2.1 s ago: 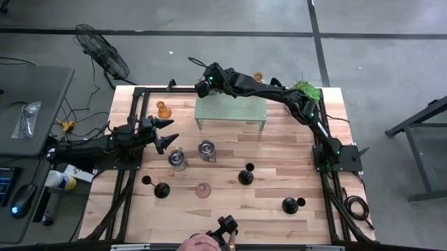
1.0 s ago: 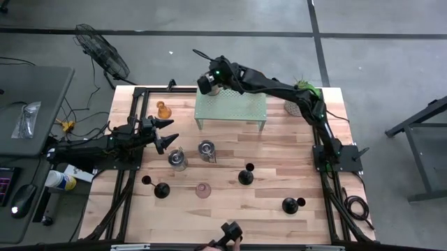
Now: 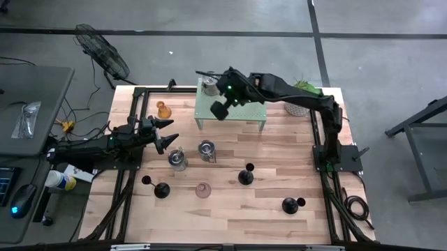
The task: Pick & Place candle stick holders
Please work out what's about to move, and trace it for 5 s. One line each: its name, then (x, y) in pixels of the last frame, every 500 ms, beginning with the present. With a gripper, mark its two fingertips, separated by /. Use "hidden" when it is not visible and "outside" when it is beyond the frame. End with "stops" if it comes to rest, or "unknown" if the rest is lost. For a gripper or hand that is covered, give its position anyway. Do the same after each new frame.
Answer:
robot's left gripper: (174, 121)/(179, 134) (174, 121)/(179, 134) (174, 121)/(179, 134) (174, 121)/(179, 134) (174, 121)/(179, 134) (174, 121)/(179, 134) (174, 121)/(179, 134) (174, 122)/(179, 135) (177, 128)/(178, 143) (171, 117)/(177, 129) (168, 111)/(180, 118)
robot's right gripper: (213, 107)/(224, 94) (229, 126)/(237, 109) (239, 137)/(245, 119) (255, 151)/(258, 133) (271, 157)/(271, 139) (272, 160)/(272, 141) (272, 159)/(272, 141) (272, 158)/(273, 141) (272, 158)/(273, 140) (271, 157)/(273, 140) (270, 150)/(275, 136)

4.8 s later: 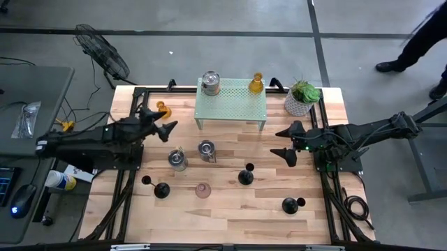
robot's left gripper: (167, 112)/(178, 121) (162, 107)/(178, 112) (151, 106)/(168, 107) (152, 106)/(168, 106) (154, 104)/(170, 105) (153, 104)/(169, 104) (155, 102)/(166, 103) stops

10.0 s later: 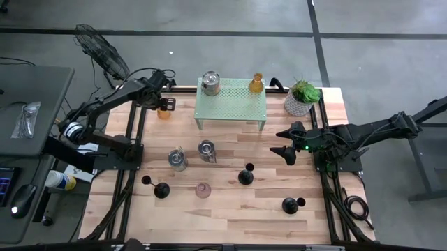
amber glass candle holder: (163, 111) (164, 111) (163, 100) (173, 95) (191, 104) (204, 112) stops
robot's left gripper: (157, 106)/(164, 107) (156, 107)/(163, 107) (155, 93)/(162, 95) (166, 88)/(171, 91) (185, 95)/(190, 100) (198, 103)/(203, 108) stops
robot's right gripper: (269, 149)/(275, 135) (269, 148)/(275, 135) (268, 147)/(272, 132) (261, 141)/(267, 126) (244, 126)/(251, 110) (219, 117)/(224, 99) (198, 121)/(203, 103) (194, 120)/(199, 103) (195, 114)/(197, 105) stops

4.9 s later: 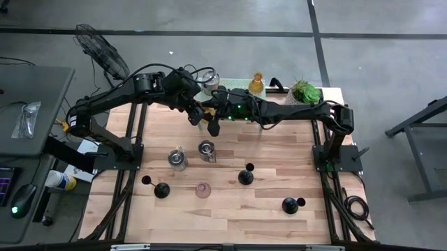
amber glass candle holder: (205, 113) (205, 119) (207, 111) (226, 100) (237, 102) (250, 104) (257, 104) (262, 103) (256, 100) stops
robot's left gripper: (199, 104)/(204, 109) (200, 100)/(207, 108) (189, 87)/(198, 96) (170, 87)/(180, 96) (174, 93)/(183, 102) (176, 98)/(185, 106) (170, 97)/(178, 106) stops
robot's right gripper: (195, 114)/(198, 106) (197, 116)/(199, 111) (201, 108)/(203, 103) (219, 97)/(222, 93) (233, 98)/(237, 95) (246, 96)/(250, 94) (259, 97)/(263, 95) (256, 98)/(259, 94) (251, 95)/(254, 92) stops

